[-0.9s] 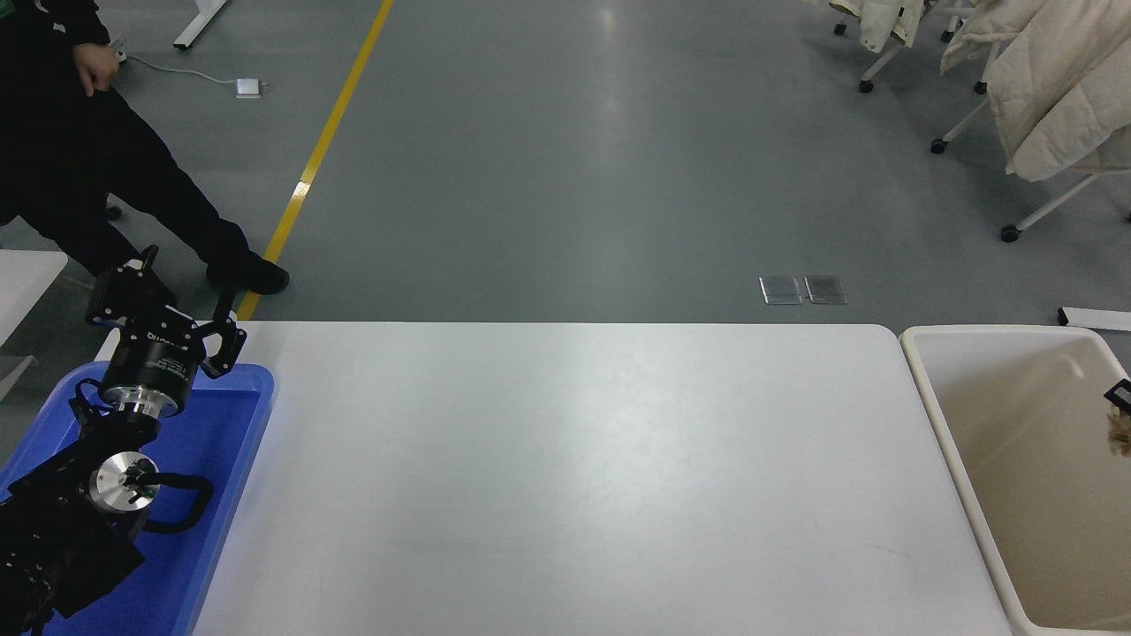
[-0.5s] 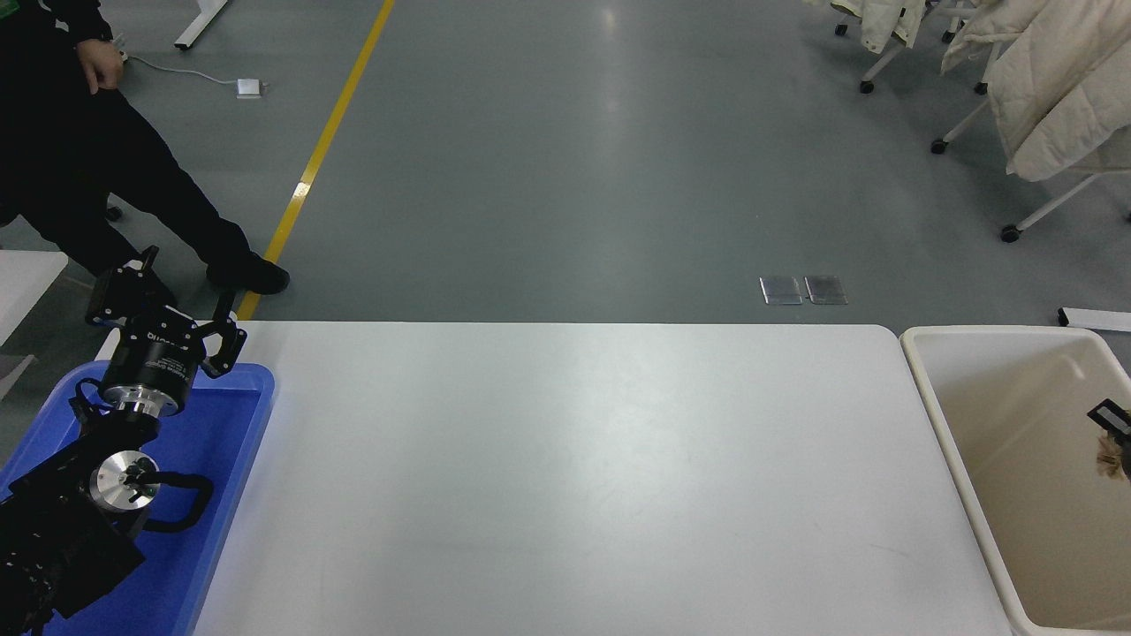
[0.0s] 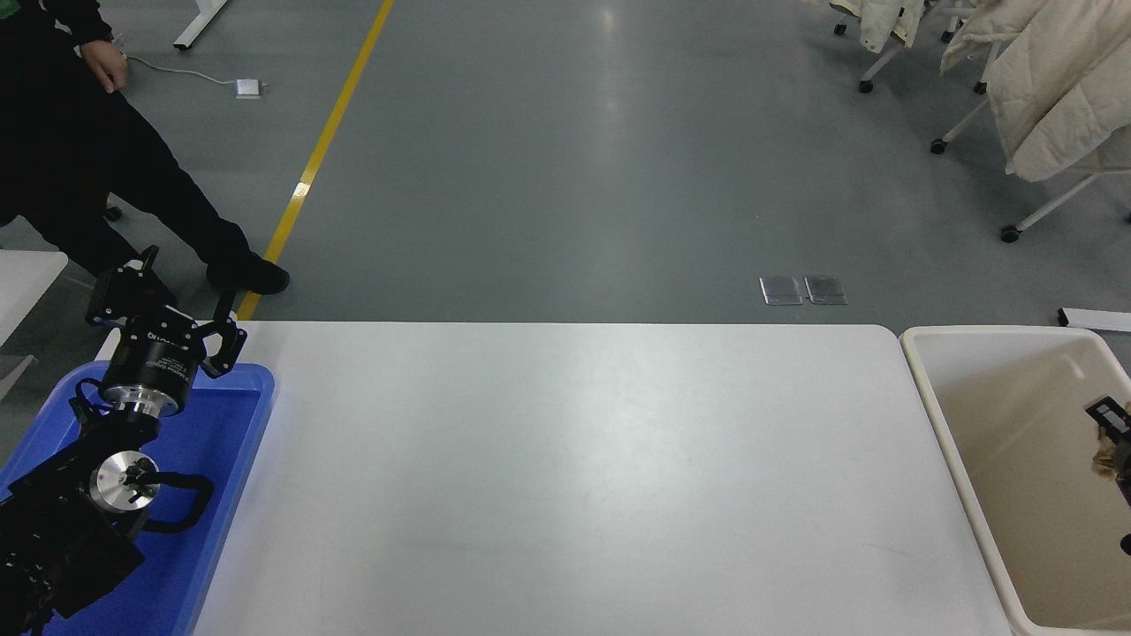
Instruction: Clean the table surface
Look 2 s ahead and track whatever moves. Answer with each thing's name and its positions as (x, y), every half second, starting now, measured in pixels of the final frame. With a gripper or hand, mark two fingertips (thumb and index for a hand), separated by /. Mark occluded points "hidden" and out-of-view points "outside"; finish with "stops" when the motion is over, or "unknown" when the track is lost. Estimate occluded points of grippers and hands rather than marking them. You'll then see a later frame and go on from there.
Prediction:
human hand: (125, 76)/(118, 90) (131, 72)/(125, 85) (133, 81)/(128, 95) (125, 97)/(116, 112) (118, 105)/(107, 121)
robot's right gripper: (1098, 400)/outside (1124, 392)/outside (1072, 282)/(1067, 351) (942, 209)/(898, 272) (865, 210)/(812, 265)

